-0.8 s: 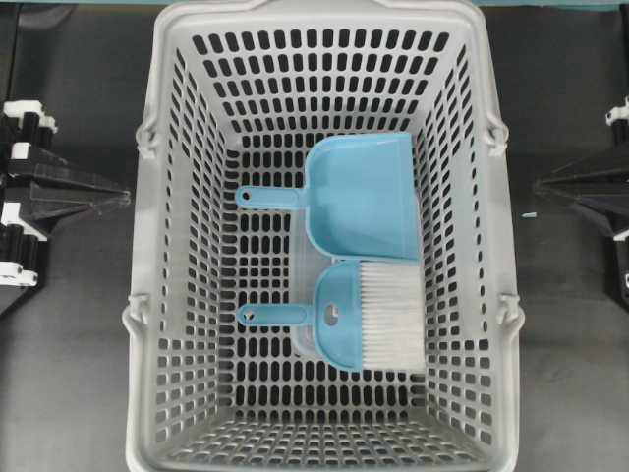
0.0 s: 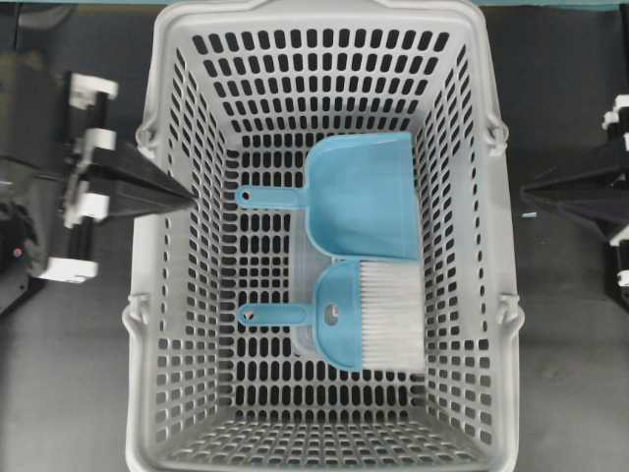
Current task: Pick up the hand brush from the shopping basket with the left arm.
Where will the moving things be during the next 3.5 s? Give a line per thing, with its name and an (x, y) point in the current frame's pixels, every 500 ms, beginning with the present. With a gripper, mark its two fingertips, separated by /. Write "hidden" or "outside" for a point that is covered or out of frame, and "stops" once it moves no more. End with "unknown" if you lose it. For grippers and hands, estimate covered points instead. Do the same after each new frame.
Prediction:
blue hand brush: (349, 316) (349, 316) (349, 316) (349, 316) (349, 316) (353, 309) (364, 292) (371, 282)
left gripper: (195, 198)/(195, 204) (259, 223)/(253, 266) (265, 257)/(263, 309) (270, 283)/(270, 336) (272, 297)/(272, 331) (267, 297)/(266, 318) (252, 279)/(251, 303) (244, 267)/(242, 295)
right gripper: (522, 188)/(522, 195) (539, 153)/(541, 214) (538, 153)/(540, 214) (536, 156)/(539, 216) (534, 160)/(538, 218) stops

